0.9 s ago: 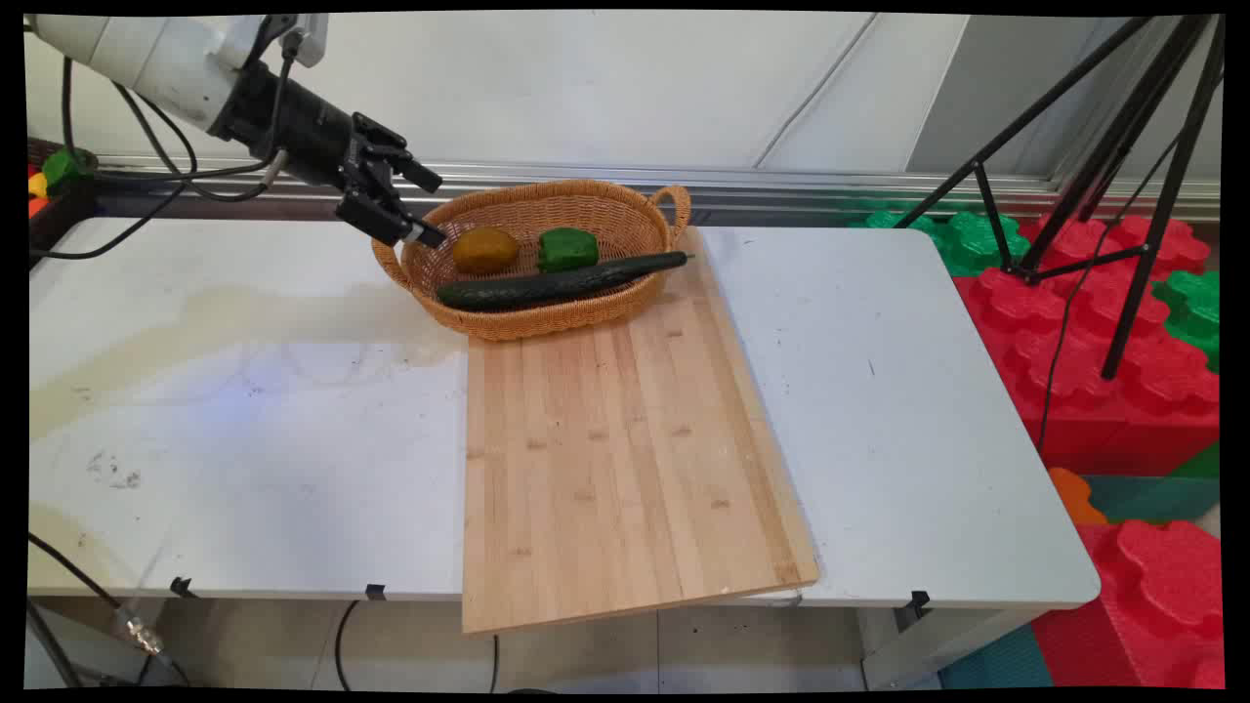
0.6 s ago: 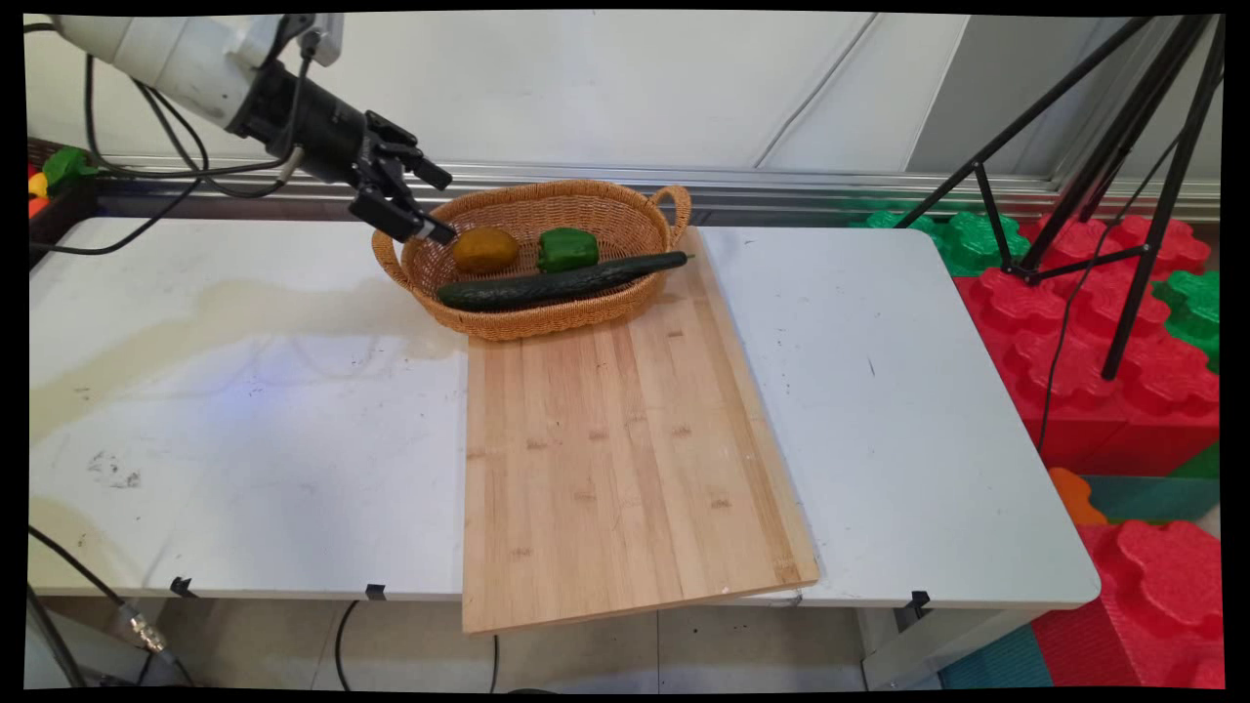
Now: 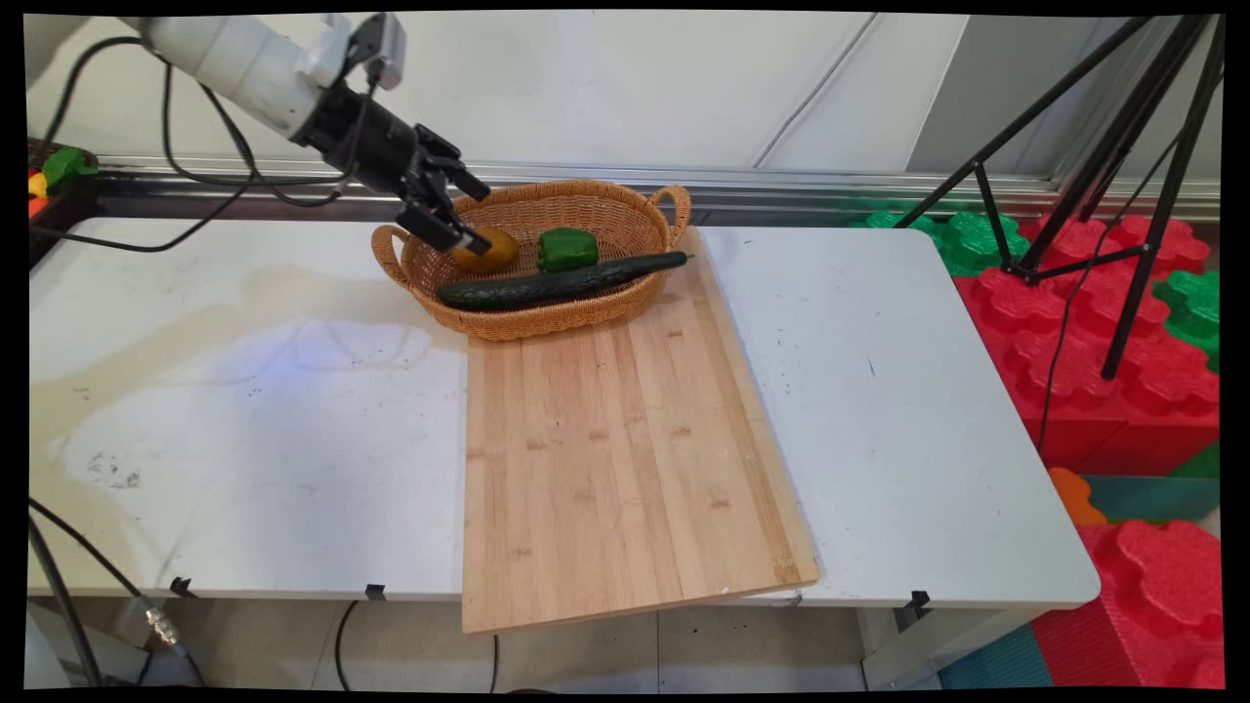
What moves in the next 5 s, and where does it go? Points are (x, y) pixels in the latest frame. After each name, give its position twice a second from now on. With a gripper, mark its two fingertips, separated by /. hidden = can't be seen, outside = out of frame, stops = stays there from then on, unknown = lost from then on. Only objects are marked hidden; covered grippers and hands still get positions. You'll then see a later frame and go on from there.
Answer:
long dark green cucumber: (559, 285) (559, 285) (559, 285) (559, 285) (559, 285) (559, 283) (563, 275) (567, 259) (562, 234) (552, 214) (540, 201)
black robot gripper: (486, 248)/(486, 193) (503, 265)/(511, 212) (520, 279)/(525, 228) (522, 285)/(534, 240) (523, 291)/(543, 252) (532, 293)/(549, 261) (536, 283)/(550, 259) (540, 268)/(553, 248) (534, 242)/(547, 225) (520, 224)/(534, 208) (504, 213)/(518, 198)

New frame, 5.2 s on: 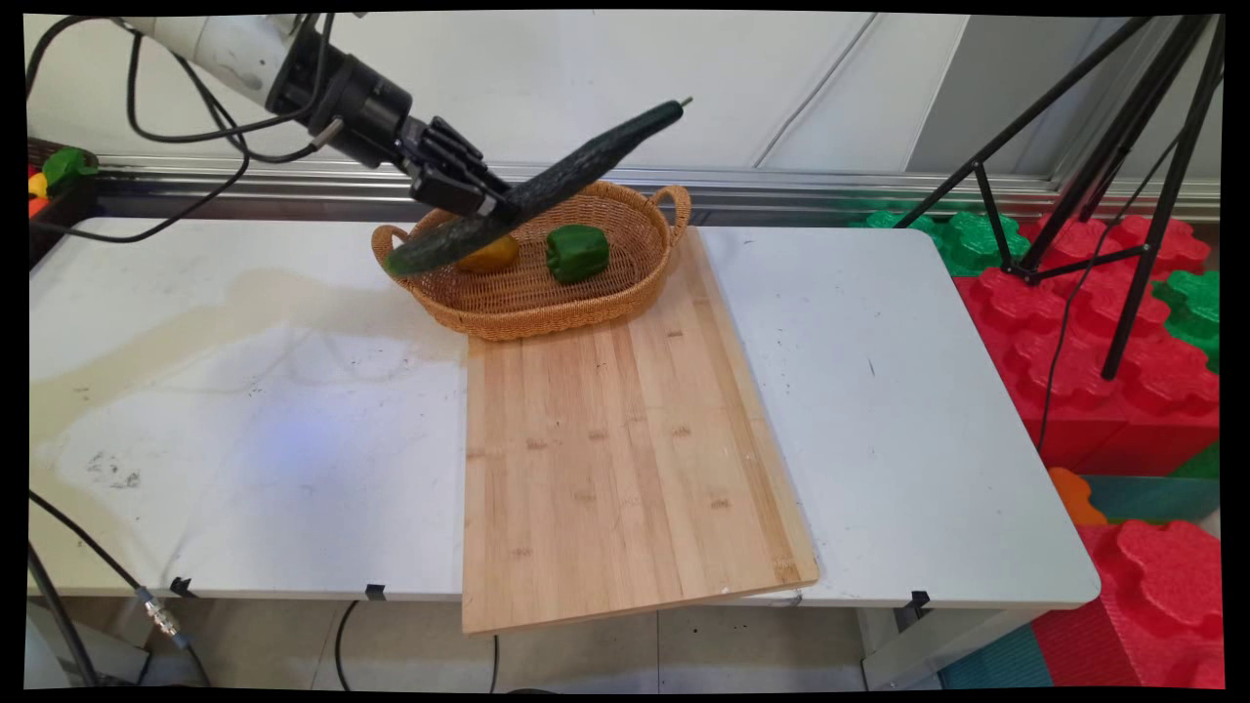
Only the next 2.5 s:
long dark green cucumber: (535, 195) (548, 247) (563, 296) (593, 331) (609, 361) (610, 378)
black robot gripper: (498, 209)/(512, 193) (516, 261)/(528, 245) (536, 311)/(547, 293) (570, 344)/(579, 325) (589, 372)/(597, 352) (596, 388)/(604, 369)

